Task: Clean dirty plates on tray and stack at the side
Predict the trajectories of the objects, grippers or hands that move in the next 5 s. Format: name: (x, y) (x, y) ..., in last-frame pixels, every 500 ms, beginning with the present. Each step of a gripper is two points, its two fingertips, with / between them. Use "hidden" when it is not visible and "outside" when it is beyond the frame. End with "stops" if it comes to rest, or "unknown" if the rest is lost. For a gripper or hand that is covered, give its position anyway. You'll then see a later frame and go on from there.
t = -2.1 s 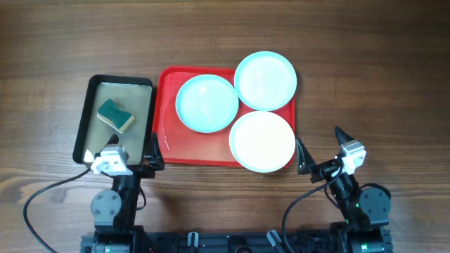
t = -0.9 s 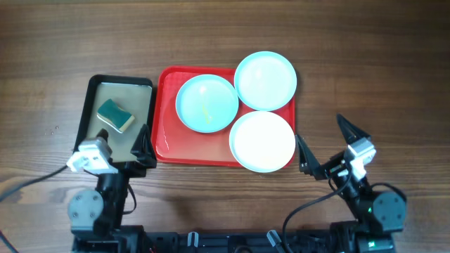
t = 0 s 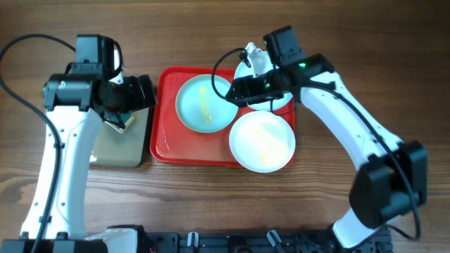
green and yellow sponge: (115, 115) (115, 115) (115, 115) (115, 115) (115, 113) (115, 107) (115, 101) (152, 104) (187, 113) (196, 111) (199, 112)
light blue plate: (207, 103) (206, 103) (196, 108) (188, 113) (186, 114) (187, 116) (188, 118) (193, 118) (196, 115) (195, 107) (194, 110)
robot's left gripper: (114, 106)/(151, 95) (108, 107)/(138, 94) (98, 113)/(127, 97) (105, 126)/(121, 115) (111, 118)/(118, 111) (117, 112)/(117, 112) (117, 100)/(117, 99) (160, 96)/(161, 96) (188, 109)/(188, 109) (208, 120)/(208, 120) (183, 92)/(184, 92)
robot's right gripper: (228, 98)/(247, 93) (232, 107)/(245, 108) (222, 112)/(222, 112) (212, 113)/(217, 113) (212, 113)/(216, 112) (212, 112)/(215, 112) (212, 114)/(213, 114) (224, 114)/(224, 114) (226, 110)/(226, 110) (224, 108)/(224, 108) (222, 107)/(223, 107)

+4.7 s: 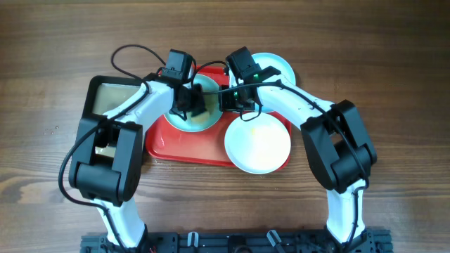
green and yellow sponge: (198, 109) (200, 114) (199, 117) (188, 120) (196, 121) (190, 125) (192, 118) (147, 92) (133, 91) stops
light blue plate: (193, 103) (194, 113) (193, 119) (189, 118) (190, 118) (190, 118) (191, 119) (192, 117) (204, 93) (202, 78) (220, 74)
robot's left gripper: (196, 103)/(196, 103) (178, 108)/(178, 108) (210, 110)/(210, 110) (182, 115)/(182, 115) (210, 119)/(210, 119) (165, 126)/(165, 126) (207, 113)/(207, 113) (140, 77)/(141, 77) (128, 85)/(128, 85) stops
robot's right gripper: (223, 107)/(223, 107) (221, 110)/(221, 110) (223, 109)/(223, 109) (220, 111)/(220, 111) (220, 110)/(220, 110) (218, 110)/(219, 110) (221, 110)/(221, 110) (222, 113)/(225, 113) (232, 99)/(232, 99) (233, 74)/(234, 74) (224, 65)/(224, 65)

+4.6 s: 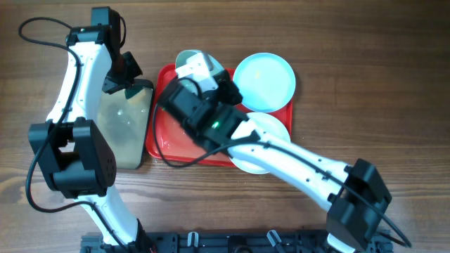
light blue plate: (201, 76) (225, 73) (249, 70) (284, 81) (326, 102) (344, 110) stops
white plate: (257, 143) (257, 143) (257, 143) (257, 143) (257, 143) (257, 143) (257, 143) (261, 141) (266, 138) (266, 138) (261, 138)
robot's right gripper: (225, 71)/(225, 71) (224, 65)/(224, 65) (236, 86)/(237, 86) (369, 90)/(369, 90) (375, 121)/(376, 121) (317, 90)/(332, 95) (291, 111)/(299, 112) (290, 113)/(290, 113) (288, 103)/(302, 104) (293, 137)/(303, 138) (292, 142)/(292, 142)

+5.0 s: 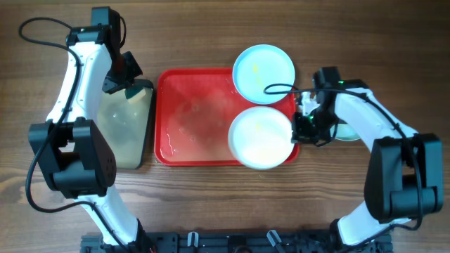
green and yellow sponge: (132, 91) (144, 94) (156, 97) (171, 104) (188, 114) (199, 121) (210, 127) (198, 115) (211, 127) (194, 119) (191, 116)
white plate: (261, 138) (236, 132) (211, 127) (200, 120) (200, 114) (201, 116) (202, 119) (200, 121) stops
robot's left gripper: (128, 85)/(128, 85) (127, 82)/(128, 81) (154, 84)/(154, 84) (168, 99)/(168, 99) (198, 109)/(198, 109) (197, 106)/(197, 106) (202, 123)/(202, 123) (198, 102)/(199, 102) (215, 137)/(215, 137) (187, 108)/(188, 108) (215, 137)/(215, 137)
robot's right gripper: (292, 142)/(292, 142) (241, 125)/(241, 125) (231, 124)/(237, 126) (229, 117)/(229, 117) (229, 117)/(230, 117) (229, 117)/(229, 117) (231, 119)/(232, 119) (229, 118)/(229, 118) stops

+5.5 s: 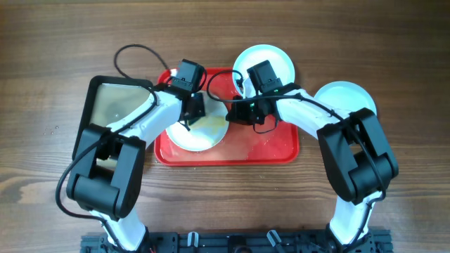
green and yellow sponge: (194, 115) (206, 125) (203, 124) (201, 120) (210, 122) (176, 94) (171, 83) stops
white plate: (197, 121) (197, 122) (196, 119) (196, 118) (193, 120) (193, 120) (219, 102) (237, 86) (243, 84) (239, 86) (210, 134)
robot's left gripper: (188, 111)/(188, 111) (209, 122)/(209, 122) (206, 120)/(206, 120) (182, 115)/(183, 115) (216, 121)/(216, 121) (171, 88)/(171, 88) (168, 72)/(168, 72) stops
robot's right gripper: (228, 118)/(228, 118) (227, 119)/(228, 119) (227, 119)/(227, 119) (227, 119)/(227, 119) (223, 117)/(223, 117) (224, 119)/(224, 119) (250, 99)/(250, 99) (269, 79)/(269, 79) (258, 78)/(258, 78) (252, 81)/(253, 81) (236, 116)/(237, 116)

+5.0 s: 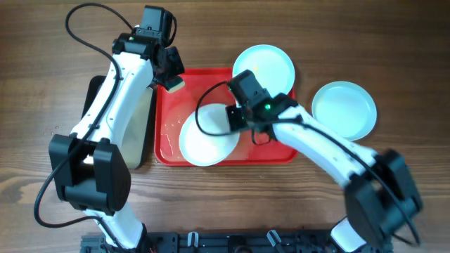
white plate: (210, 134) (207, 137) (214, 131) (224, 119) (233, 108) (265, 98) (297, 89) (328, 79) (337, 96) (344, 110) (344, 110)
robot's right gripper: (236, 116)/(237, 116) (224, 126)/(236, 126) (231, 119)/(247, 119) (237, 134)/(237, 134) (265, 100)/(265, 100) (264, 90)/(264, 90) (262, 98)/(263, 98) (364, 96)/(365, 96) (361, 110)/(375, 124) (283, 86)/(296, 90) (272, 102)/(281, 104)

